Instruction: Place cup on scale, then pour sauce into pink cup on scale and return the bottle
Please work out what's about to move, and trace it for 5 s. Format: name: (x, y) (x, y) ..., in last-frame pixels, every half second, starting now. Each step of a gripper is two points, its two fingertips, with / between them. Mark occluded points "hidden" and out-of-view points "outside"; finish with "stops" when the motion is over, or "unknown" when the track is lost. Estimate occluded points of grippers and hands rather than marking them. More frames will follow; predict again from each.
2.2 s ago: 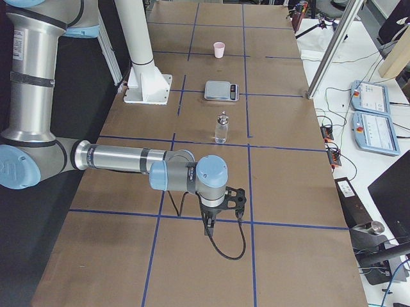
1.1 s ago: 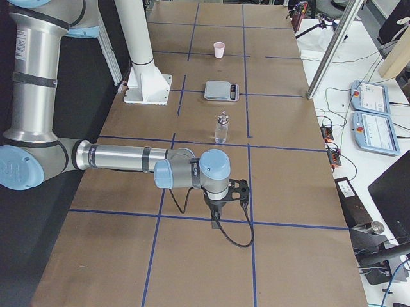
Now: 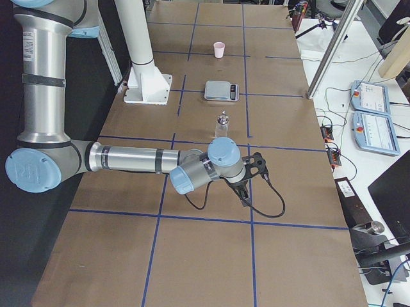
pink cup: (219, 50) (219, 50) (219, 50) (219, 50) (219, 50) (219, 50) (219, 50) (222, 51) (227, 54) (233, 57) (235, 63)
robot's left gripper: outside outside/(235, 1) (235, 13)/(230, 16) (228, 30)/(225, 33) (226, 35)/(224, 38) (224, 40)/(222, 43) (223, 44)/(222, 46) (222, 46)/(222, 46) (225, 45)/(225, 45) (235, 51)/(235, 51) (237, 62)/(237, 62)
robot's right gripper: (240, 179)/(248, 200) (240, 178)/(247, 199) (238, 179)/(245, 201) (238, 180)/(245, 201) (236, 181)/(242, 203) stops

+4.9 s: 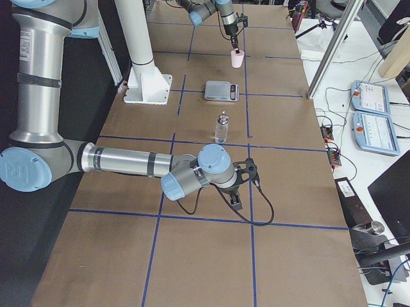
pink cup: (237, 59) (230, 72) (225, 80) stops
robot's left gripper: (238, 57)/(238, 57) (230, 72)/(230, 73) (225, 76)/(225, 76) (224, 74)/(223, 78) (226, 63)/(224, 70) (244, 36)/(240, 44) (252, 4)/(247, 12) outside outside outside outside
robot's right gripper: (233, 183)/(239, 204) (233, 183)/(239, 204) (233, 183)/(239, 204) (233, 183)/(239, 204) (234, 178)/(241, 199) (237, 151)/(241, 172) (230, 118)/(231, 137) (219, 100)/(218, 117) (207, 104)/(207, 117) (208, 111)/(208, 123) (211, 118)/(212, 131)

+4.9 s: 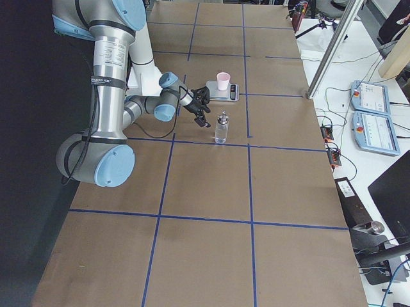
clear glass sauce bottle with metal spout: (222, 129) (222, 129) (222, 129) (222, 129) (222, 129) (222, 129) (222, 129) (222, 129) (223, 126) (225, 122) (228, 117)
robot's right gripper: (210, 115)/(211, 129) (213, 122)/(214, 135) (215, 127)/(215, 140) (217, 125)/(218, 138) (219, 127)/(220, 140) (221, 128)/(222, 140) (223, 127)/(223, 139) (224, 126)/(224, 138) (227, 126)/(227, 135) (228, 120)/(230, 128) (232, 116)/(236, 122)

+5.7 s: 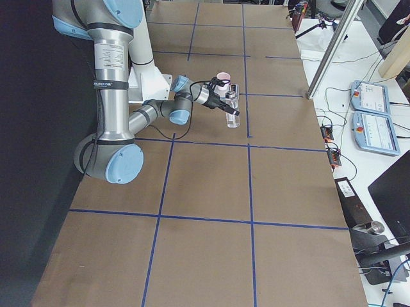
clear glass sauce bottle with metal spout: (232, 111) (232, 103) (232, 95) (232, 89) (234, 88) stops
robot's right gripper: (235, 109)/(240, 112) (233, 96)/(239, 94) (232, 91)/(237, 84) (234, 92)/(239, 84) (236, 91)/(241, 81) stops

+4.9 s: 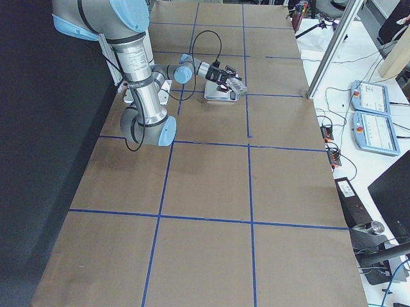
clear glass sauce bottle with metal spout: (235, 86) (231, 86) (227, 86) (223, 86) (222, 97) (221, 109) (221, 120) (221, 123) (221, 125) (221, 126) (222, 128)
robot's right gripper: (238, 91)/(242, 81) (235, 88)/(240, 81) (228, 83)/(232, 83) (224, 87)/(227, 93) (223, 106)/(225, 114) (223, 116)/(225, 125) (224, 120)/(225, 129) (224, 123)/(225, 132) stops

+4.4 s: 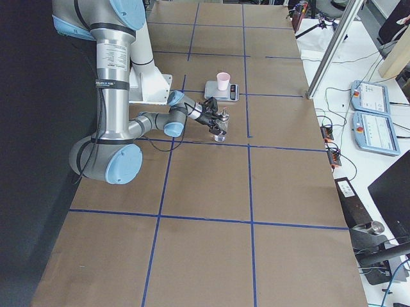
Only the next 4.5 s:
robot's right gripper: (224, 125)/(226, 134) (224, 125)/(226, 134) (223, 123)/(225, 135) (223, 123)/(224, 135) (219, 125)/(220, 137) (213, 125)/(215, 138) (207, 138)/(209, 152) (224, 172)/(228, 188) (247, 187)/(252, 207) (238, 197)/(241, 220)

